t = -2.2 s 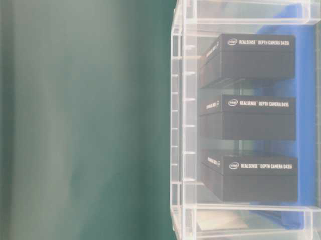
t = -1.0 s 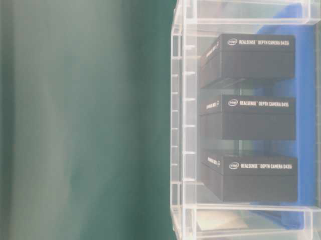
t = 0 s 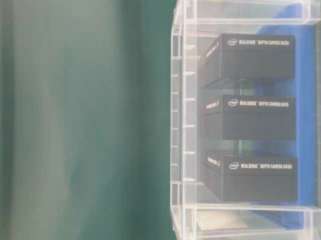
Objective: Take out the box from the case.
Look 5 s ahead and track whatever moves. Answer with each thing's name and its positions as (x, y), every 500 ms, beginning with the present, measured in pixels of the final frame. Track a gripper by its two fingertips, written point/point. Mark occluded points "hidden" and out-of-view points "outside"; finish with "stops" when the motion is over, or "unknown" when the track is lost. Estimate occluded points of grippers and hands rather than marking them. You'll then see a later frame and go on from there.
robot's right gripper: outside outside outside outside outside outside outside outside (146, 10)/outside (143, 103)/(153, 50) (149, 148)/(161, 94)

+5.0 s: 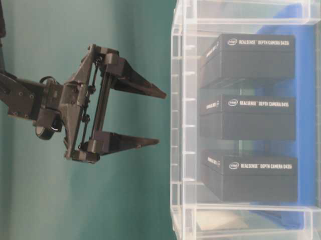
black RealSense D415 box: (246, 117) (246, 117) (246, 117) (246, 117) (246, 117) (246, 117) (246, 117) (246, 117) (246, 116) (246, 115) (216, 113)
robot's right gripper: (149, 148)/(162, 94) (151, 149)/(163, 95) (153, 150)/(165, 95) (162, 149)/(172, 95) (180, 153)/(190, 99) (192, 151)/(201, 97) (203, 149)/(211, 95) (214, 151)/(221, 98) (218, 144)/(224, 103) (218, 143)/(224, 103) (200, 143)/(205, 104)

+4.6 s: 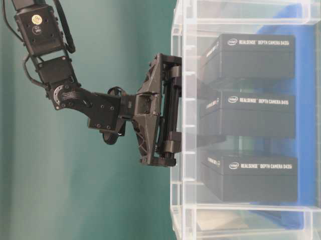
black RealSense D415 box: (246, 115) (210, 113) (170, 112) (130, 109) (122, 108) (120, 108) (120, 108) (120, 108) (119, 107) (116, 102) (109, 95)
robot's right gripper: (218, 143)/(224, 103) (190, 144)/(196, 104) (137, 135)/(144, 95) (97, 132)/(104, 93) (89, 131)/(96, 92) (88, 131)/(96, 92) (89, 131)/(96, 92) (89, 131)/(96, 92) (86, 133)/(94, 93) (78, 134)/(85, 88) (59, 133)/(70, 74)

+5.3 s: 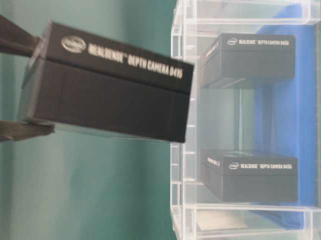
black RealSense D415 box: (104, 88) (115, 82) (204, 75) (289, 82) (320, 89) (320, 91) (320, 95) (320, 100) stops
robot's right gripper: (40, 131)/(55, 60) (45, 132)/(61, 54) (133, 135)/(143, 53) (239, 139)/(251, 56) (308, 140)/outside (318, 144)/outside (316, 146)/outside (305, 156)/outside (300, 158)/(319, 50) (197, 145)/(214, 45) (140, 152)/(159, 55)

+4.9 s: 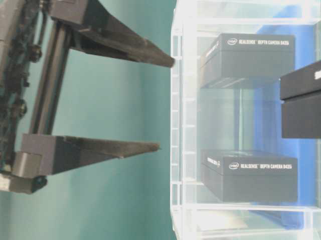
robot's left gripper: outside outside outside outside outside outside outside outside outside outside (126, 229)/(112, 178)
robot's right gripper: (143, 156)/(164, 59) (144, 131)/(157, 32) (125, 20)/outside outside outside outside outside outside outside outside outside

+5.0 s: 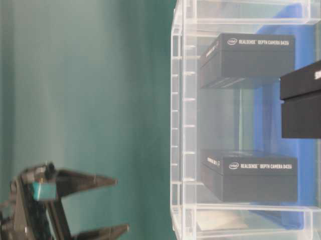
robot's left gripper: (126, 229)/(112, 178) (131, 189)/(117, 136) (132, 195)/(120, 142) (133, 194)/(122, 141) (148, 200)/(138, 147) (173, 204)/(165, 151) (200, 195)/(195, 142) (206, 194)/(202, 143) (213, 197)/(211, 145) (222, 198)/(218, 145) (223, 190)/(220, 152)

